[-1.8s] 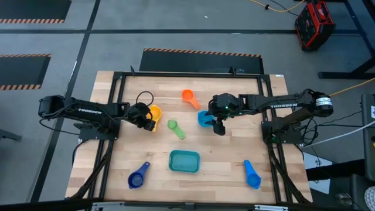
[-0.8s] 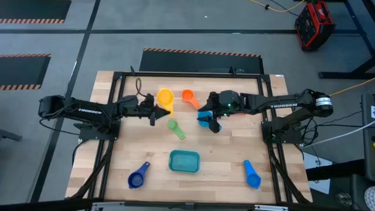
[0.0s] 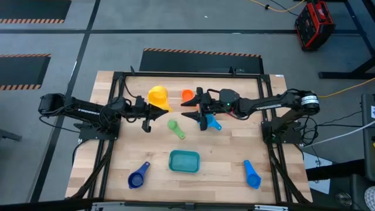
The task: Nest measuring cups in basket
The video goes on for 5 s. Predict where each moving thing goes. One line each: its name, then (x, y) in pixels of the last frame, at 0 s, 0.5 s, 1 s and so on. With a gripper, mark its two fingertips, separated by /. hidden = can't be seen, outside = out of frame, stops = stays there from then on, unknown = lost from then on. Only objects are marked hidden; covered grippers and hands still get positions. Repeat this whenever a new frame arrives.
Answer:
yellow measuring cup: (159, 98) (159, 98) (158, 98) (158, 97) (158, 96) (161, 93) (173, 86) (186, 85) (201, 104) (204, 109) (207, 114)
robot's right gripper: (181, 114)/(181, 105) (175, 115)/(175, 107) (170, 114)/(169, 106) (169, 111)/(169, 109) (169, 110)/(169, 110) (170, 108)/(170, 108) (175, 102)/(175, 102) (202, 97)/(202, 96) (212, 119)/(212, 119) (214, 126)/(214, 126) (216, 125)/(216, 125)

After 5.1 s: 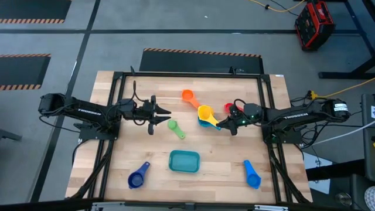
robot's left gripper: (171, 113)/(171, 117) (171, 113)/(171, 117) (171, 113)/(171, 117) (171, 113)/(171, 117) (171, 113)/(171, 117) (171, 113)/(171, 117) (171, 113)/(171, 117) (171, 121)/(170, 124) (159, 141)/(159, 143) (143, 151)/(145, 153) (140, 160)/(142, 162)
robot's right gripper: (216, 125)/(216, 125) (215, 126)/(215, 126) (214, 127)/(214, 127) (214, 127)/(214, 126) (214, 128)/(215, 126) (218, 122)/(219, 121) (218, 115)/(219, 113) stops

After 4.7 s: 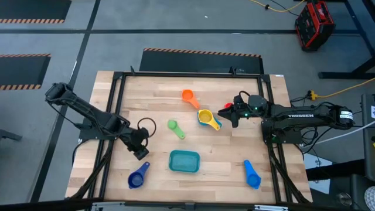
robot's left gripper: (142, 154)/(144, 156) (140, 163)/(142, 166) (141, 165)/(143, 168) (142, 165)/(143, 167) (141, 164)/(143, 166) (144, 166)/(146, 168) (145, 165)/(146, 168) (146, 167)/(147, 169) stops

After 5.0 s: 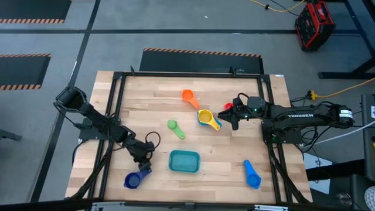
navy measuring cup: (135, 179) (135, 179) (134, 177) (132, 173) (137, 170) (149, 167) (157, 153) (166, 138) (169, 133) stops
robot's left gripper: (148, 167)/(149, 169) (147, 168)/(148, 170) (145, 170)/(146, 172) (146, 171)/(146, 171) (150, 171)/(150, 172) (165, 164)/(165, 164) (177, 136)/(177, 136) (178, 126)/(178, 126) stops
robot's right gripper: (218, 117)/(218, 114) (218, 117)/(218, 114) (218, 117)/(218, 114) (218, 117)/(218, 114) (218, 117)/(218, 114) (217, 115)/(217, 112) (217, 114)/(217, 112) (201, 110)/(201, 107) (186, 123)/(185, 121) (183, 128)/(182, 125) (182, 127)/(181, 124)

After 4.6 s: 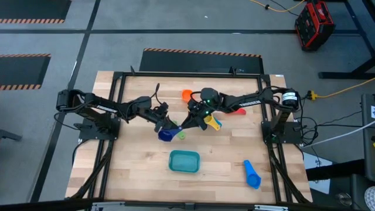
navy measuring cup: (169, 134) (169, 134) (169, 134) (169, 133) (169, 132) (182, 124) (197, 115) (209, 108) (208, 111) (208, 113) (206, 115)
robot's left gripper: (178, 128)/(178, 128) (178, 129)/(178, 129) (179, 127)/(179, 127) (179, 127)/(179, 127) (179, 126)/(179, 127) (180, 120)/(180, 122) (181, 109)/(182, 112) stops
robot's right gripper: (183, 128)/(182, 125) (181, 127)/(181, 124) (181, 130)/(180, 127) (181, 129)/(181, 128) (181, 129)/(181, 129) (183, 129)/(183, 129) (199, 122)/(199, 122) (221, 110)/(221, 110) (222, 110)/(222, 110) (220, 116)/(220, 116) (216, 117)/(216, 117)

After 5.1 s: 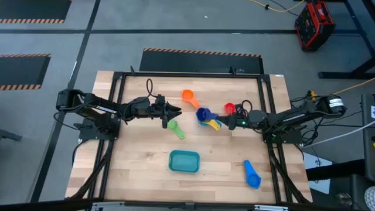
robot's right gripper: (215, 118)/(215, 118) (215, 119)/(215, 119) (215, 120)/(215, 119) (215, 122)/(215, 121) (219, 121)/(220, 120) (225, 115)/(225, 113) (231, 107)/(230, 104) (231, 104)/(232, 101) (229, 103)/(230, 100) (230, 96)/(231, 93) (208, 82)/(211, 80)

